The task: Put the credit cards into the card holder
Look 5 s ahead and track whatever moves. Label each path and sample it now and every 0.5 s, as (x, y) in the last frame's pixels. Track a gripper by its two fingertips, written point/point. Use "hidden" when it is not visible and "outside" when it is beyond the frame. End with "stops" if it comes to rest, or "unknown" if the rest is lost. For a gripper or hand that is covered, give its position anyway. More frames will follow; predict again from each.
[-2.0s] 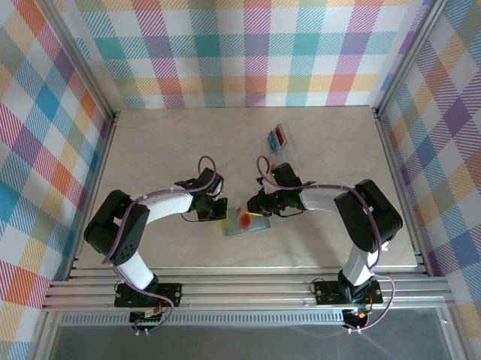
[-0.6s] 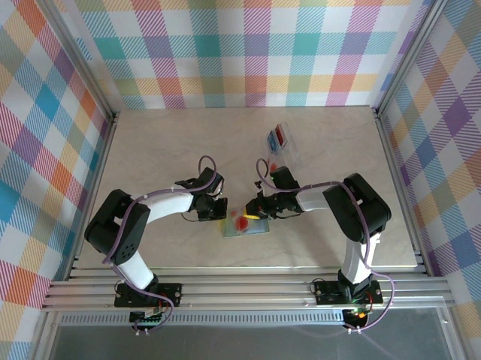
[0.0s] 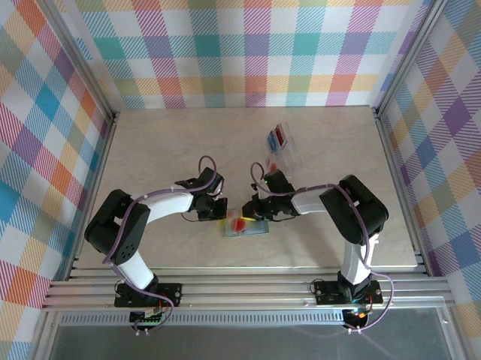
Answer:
robot's left gripper: (223, 216)/(223, 216) (223, 216)/(223, 216) (223, 216)/(223, 216) (223, 216)/(223, 216) (223, 216)/(224, 216) (224, 216)/(224, 216) (221, 212)/(221, 212) (228, 209)/(228, 209) (232, 218)/(232, 218) stops
robot's right gripper: (240, 216)/(240, 216) (240, 217)/(240, 217) (243, 213)/(243, 213) (244, 212)/(244, 212) (243, 211)/(243, 211) (240, 213)/(240, 213) (238, 216)/(242, 216) (240, 220)/(244, 219) (240, 222)/(245, 222) (241, 225)/(246, 225) (242, 226)/(247, 226)

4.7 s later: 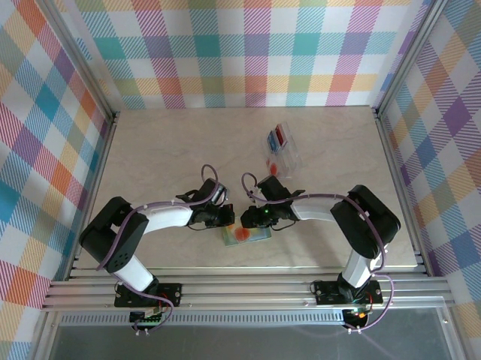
robot's left gripper: (233, 221)/(233, 221) (233, 221)/(233, 221) (233, 221)/(233, 221) (233, 220)/(233, 220) (233, 221)/(235, 221) (226, 224)/(226, 224) (225, 228)/(225, 228) stops

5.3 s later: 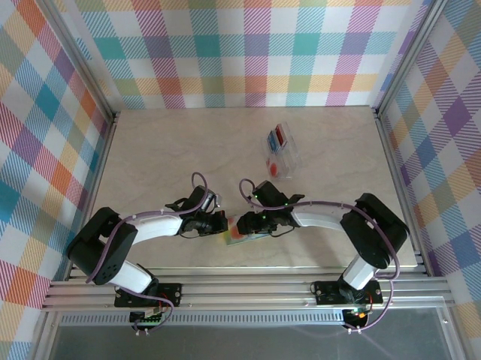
robot's right gripper: (239, 231)/(249, 230) (248, 216)/(257, 215) (249, 218)/(259, 215) (252, 217)/(253, 217) (254, 218)/(258, 216) (252, 216)/(261, 213) (255, 214)/(259, 213) (258, 213)/(261, 212) (260, 212)/(261, 212) (257, 214)/(262, 212) (256, 214)/(256, 214)

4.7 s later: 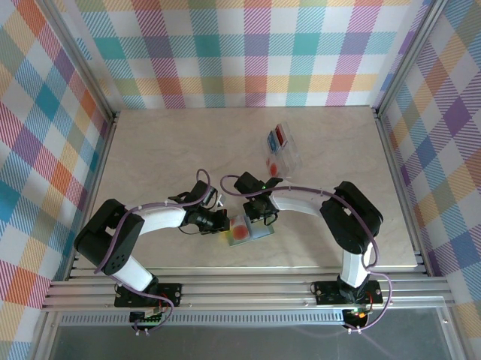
robot's left gripper: (229, 229)/(230, 229) (229, 229)/(230, 229) (229, 229)/(230, 229) (229, 229)/(229, 229) (224, 225)/(225, 225) (225, 220)/(228, 220) (228, 221)/(231, 220) (223, 222)/(226, 222) stops
robot's right gripper: (256, 214)/(259, 213) (257, 214)/(257, 214) (245, 214)/(245, 214) (230, 221)/(235, 219) (228, 218)/(235, 216) (243, 215)/(252, 213) (261, 180)/(276, 180) (263, 163)/(277, 161) (265, 165)/(278, 163) (262, 167)/(274, 165) (263, 164)/(271, 164)

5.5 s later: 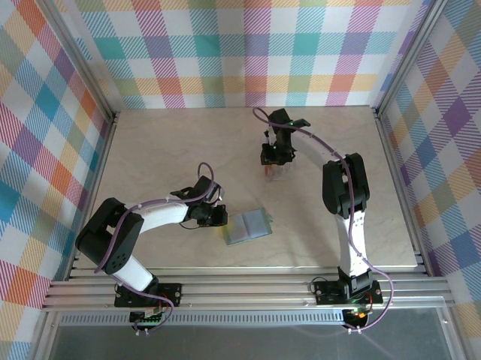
robot's right gripper: (264, 164)/(269, 164) (267, 163)/(269, 163) (271, 160)/(271, 160) (274, 154)/(274, 154) (272, 158)/(272, 158) (268, 159)/(271, 159) (268, 159)/(273, 159) (267, 161)/(274, 162) (264, 165)/(270, 164) stops

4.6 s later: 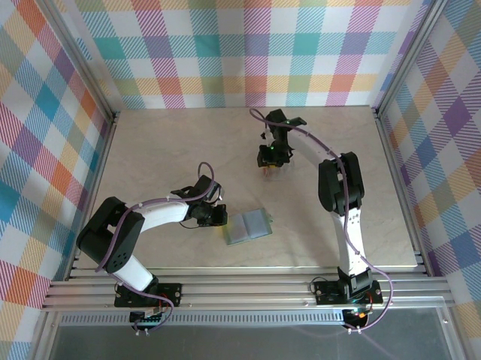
white card with red circles: (266, 166) (266, 165) (265, 165) (266, 163) (269, 162) (272, 160) (259, 214) (249, 221) (249, 226) (246, 227) (243, 227)
robot's right gripper: (261, 167)/(267, 167) (262, 164)/(266, 165) (263, 163)/(267, 163) (264, 162)/(266, 162) (273, 156)/(273, 156) (274, 163)/(274, 163) (262, 216)/(262, 216) (253, 222)/(253, 222) (253, 227)/(253, 227) (249, 227)/(250, 227) (247, 226)/(247, 226)

